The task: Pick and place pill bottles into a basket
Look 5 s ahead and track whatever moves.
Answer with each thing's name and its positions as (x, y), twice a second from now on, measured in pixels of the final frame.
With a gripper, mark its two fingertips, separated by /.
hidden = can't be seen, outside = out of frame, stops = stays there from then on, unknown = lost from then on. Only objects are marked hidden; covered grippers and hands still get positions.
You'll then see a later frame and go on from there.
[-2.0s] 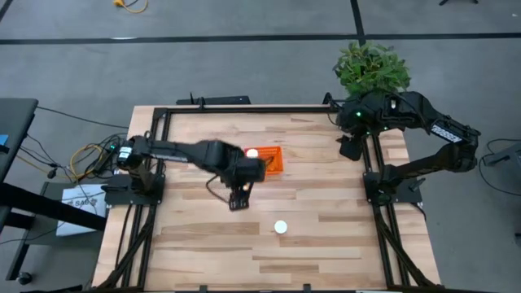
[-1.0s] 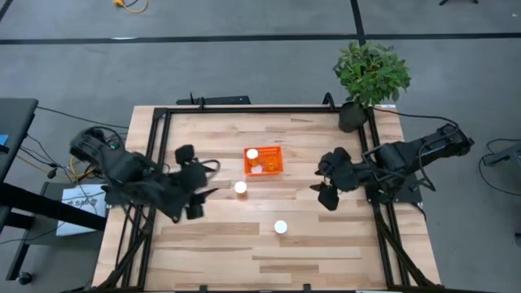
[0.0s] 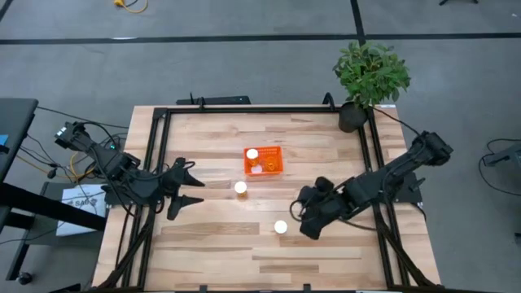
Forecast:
robot's right gripper: (299, 216)/(304, 203) (286, 221)/(290, 208) (284, 226)/(286, 214) (280, 229)/(281, 215) (283, 231)/(284, 218) (283, 232)/(281, 219) (285, 233)/(280, 220) (285, 233)/(280, 220) (280, 233)/(274, 219) (278, 223)/(274, 209) (282, 222)/(277, 208)

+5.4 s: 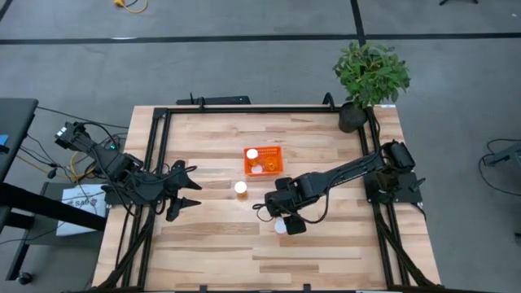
robot's right gripper: (284, 219)/(281, 205) (285, 212)/(282, 198) (284, 208)/(280, 191) (286, 214)/(279, 195) (292, 227)/(281, 210) (290, 230)/(278, 214) (290, 232)/(276, 217) (289, 233)/(275, 219) (288, 232)/(274, 219) stops

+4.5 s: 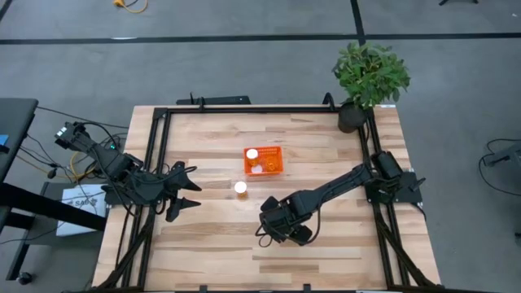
orange pill bottle with white cap: hidden hidden hidden hidden hidden hidden (269, 233) (265, 239) (262, 245) stops
robot's right gripper: (287, 233)/(274, 221) (285, 234)/(273, 222) (285, 234)/(273, 222) (284, 233)/(273, 223) (283, 232)/(275, 224) (283, 232)/(275, 223) (276, 229)/(268, 219) (271, 217)/(268, 211) (262, 225)/(260, 218) (268, 242)/(260, 226) (269, 250)/(260, 235)

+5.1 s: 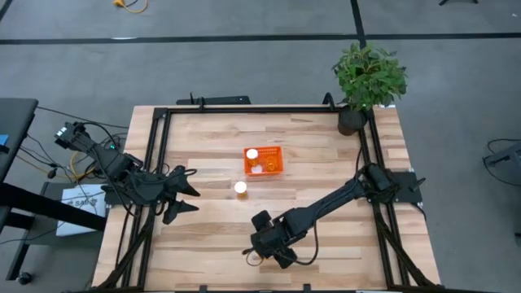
orange pill bottle with white cap: (262, 245) hidden hidden hidden hidden hidden (239, 207) hidden hidden (265, 159) (262, 161)
robot's left gripper: (201, 196)/(200, 209) (201, 197)/(200, 210) (201, 197)/(200, 210) (201, 197)/(200, 210) (201, 197)/(200, 210) (201, 195)/(201, 208) (204, 185)/(205, 198) (206, 181)/(207, 194) stops
robot's right gripper: (268, 252)/(259, 238) (268, 254)/(258, 240) (265, 252)/(256, 238) (263, 250)/(258, 241) (258, 244)/(253, 235) (247, 229)/(245, 220) (238, 211)/(239, 202) (238, 187)/(241, 177) (239, 173)/(245, 163) (261, 162)/(271, 155) (265, 166)/(274, 160)

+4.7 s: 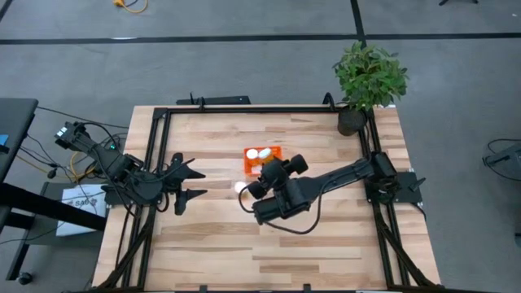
orange pill bottle with white cap: (265, 159) (260, 162) (255, 166) (252, 164) (255, 162) (260, 155) (262, 149) (260, 157) (259, 162) (258, 166) (259, 167)
robot's left gripper: (206, 177)/(208, 191) (207, 178)/(209, 191) (207, 178)/(209, 191) (206, 168)/(210, 181) (223, 157)/(228, 169) (231, 151)/(235, 163) stops
robot's right gripper: (264, 162)/(274, 156) (264, 168)/(274, 163) (253, 169)/(261, 163) (249, 170)/(253, 161) (252, 165)/(254, 157) (257, 159)/(257, 151) (262, 150)/(262, 143) (256, 159)/(258, 150) (255, 163)/(257, 154) stops

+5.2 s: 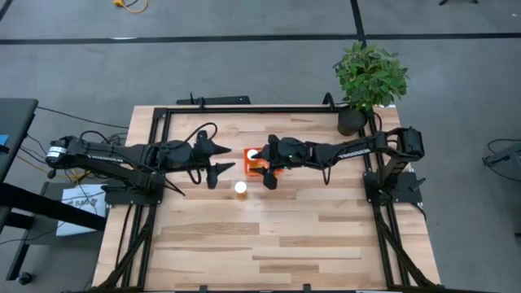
robot's left gripper: (232, 151)/(236, 163) (233, 169)/(234, 181) (239, 183)/(241, 194) (239, 179)/(241, 193) (235, 176)/(239, 191) (236, 179)/(240, 193) (237, 178)/(240, 192) (237, 181)/(239, 195) stops
robot's right gripper: (250, 168)/(251, 157) (267, 170)/(268, 160) (297, 163)/(299, 154) (322, 159)/(323, 150) (332, 160)/(334, 152) (350, 156)/(351, 147) (358, 158)/(359, 150) stops

